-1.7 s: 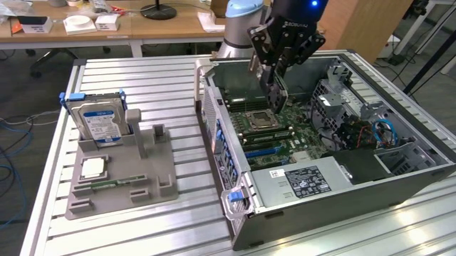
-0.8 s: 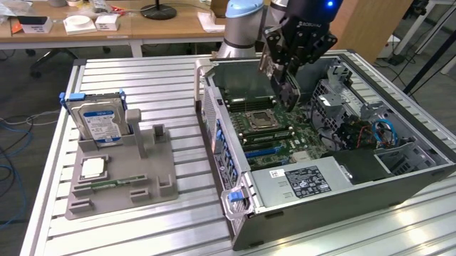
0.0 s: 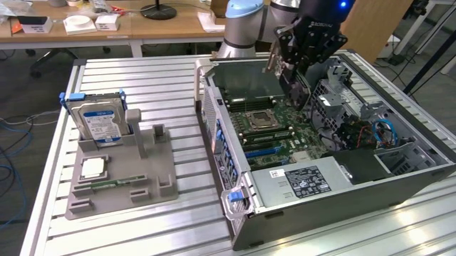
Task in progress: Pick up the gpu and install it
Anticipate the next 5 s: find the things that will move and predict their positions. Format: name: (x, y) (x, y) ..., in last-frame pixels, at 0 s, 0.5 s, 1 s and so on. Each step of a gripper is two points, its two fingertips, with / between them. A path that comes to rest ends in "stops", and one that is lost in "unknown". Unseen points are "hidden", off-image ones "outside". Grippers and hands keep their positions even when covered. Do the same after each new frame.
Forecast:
graphics card: (291, 80) (295, 79) (299, 79) (303, 78) (307, 78) stops
gripper: (297, 78)/(289, 78) (302, 78)/(295, 78) (307, 77)/(300, 77) (311, 77)/(304, 77) (313, 76)/(306, 76) (313, 76)/(306, 76) (313, 76)/(306, 76) stops

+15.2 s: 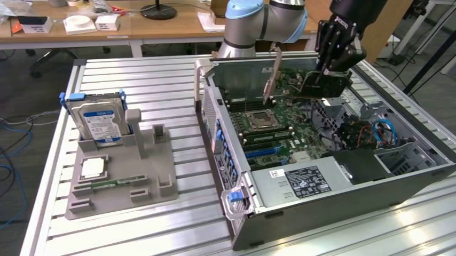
graphics card: (310, 82) (310, 83) (311, 84) (311, 85) (311, 86) (311, 87) (310, 89) (308, 90) (307, 92) (306, 94) (304, 96)
gripper: (317, 78)/(320, 83) (317, 78)/(321, 83) (317, 78)/(321, 83) (317, 78)/(321, 83) (317, 79)/(321, 84) (316, 81)/(321, 85) (316, 82)/(320, 87) (315, 84)/(319, 88) (313, 85)/(317, 90) (312, 87)/(315, 92) (310, 89)/(314, 94)

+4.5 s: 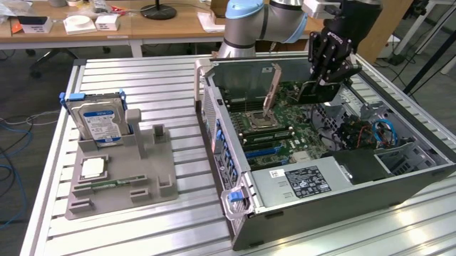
graphics card: (306, 94) (304, 96) (302, 99) (300, 101) (298, 104) (296, 107) (295, 109) (292, 111) (288, 114) (285, 117) (283, 119)
gripper: (312, 87)/(315, 92) (310, 89)/(314, 94) (309, 91)/(312, 97) (307, 94)/(311, 99) (306, 97)/(310, 102) (305, 100)/(308, 105) (304, 103)/(308, 108) (301, 105)/(304, 110) (297, 108)/(300, 113) (294, 110)/(297, 115) (290, 113)/(293, 118)

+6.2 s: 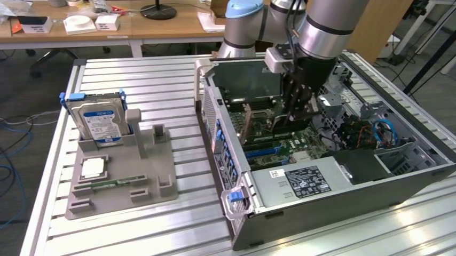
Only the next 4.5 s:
graphics card: (276, 125) (274, 128) (272, 130) (269, 132) (268, 134) (266, 137) (264, 139) (263, 140) stops
gripper: (285, 119)/(288, 124) (283, 122)/(285, 127) (280, 125)/(283, 130) (277, 127)/(280, 133) (275, 130)/(278, 135) (273, 132)/(275, 137) (269, 134)/(272, 140) (269, 135)/(271, 140) stops

